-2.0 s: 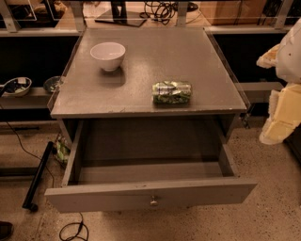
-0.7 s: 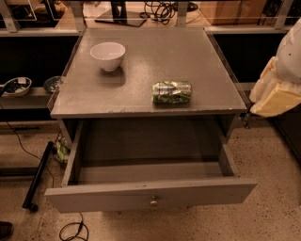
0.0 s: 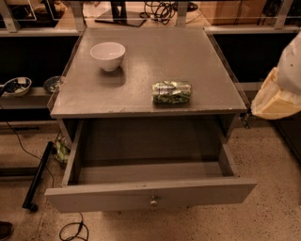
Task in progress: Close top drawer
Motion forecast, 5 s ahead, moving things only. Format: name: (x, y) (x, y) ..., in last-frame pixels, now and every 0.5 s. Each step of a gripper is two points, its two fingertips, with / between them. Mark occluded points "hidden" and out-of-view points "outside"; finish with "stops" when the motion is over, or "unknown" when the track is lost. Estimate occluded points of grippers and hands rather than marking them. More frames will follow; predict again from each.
robot gripper with yellow fingers: (254, 113)/(253, 108) (244, 134)/(243, 129) (227, 156)/(226, 151) (230, 162)/(229, 157) (236, 181)/(235, 176) (236, 190)/(234, 185) (234, 197)/(233, 192) (229, 207)/(228, 201) (225, 211)/(224, 206) (212, 196)/(211, 191) (211, 198)/(210, 193)

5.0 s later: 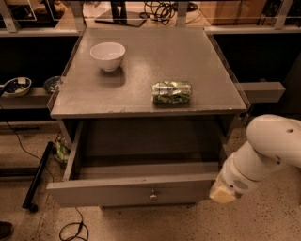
grey top drawer: (150, 162) (150, 162) (150, 161) (150, 157) (150, 155) (150, 153) (150, 149) (150, 147) (150, 146) (149, 143) (149, 142)
robot gripper with yellow fingers: (211, 198)/(210, 193) (219, 204)/(218, 199) (212, 196)/(211, 191) (199, 186)/(198, 182) (195, 183)/(194, 178) (193, 181)/(192, 176) (189, 174)/(188, 170) (186, 169)/(186, 165) (185, 167)/(185, 163) (183, 154)/(183, 150) (186, 153)/(186, 149)

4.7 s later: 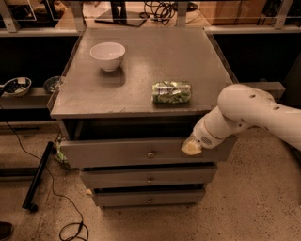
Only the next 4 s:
robot gripper with yellow fingers: (182, 150)/(182, 146) (187, 155)/(187, 151) (198, 161)/(198, 157) (192, 157)/(192, 154) (187, 153)/(187, 149) (183, 147)/(183, 144) (180, 145)/(181, 142) (186, 149)/(186, 145) (204, 158)/(204, 154)

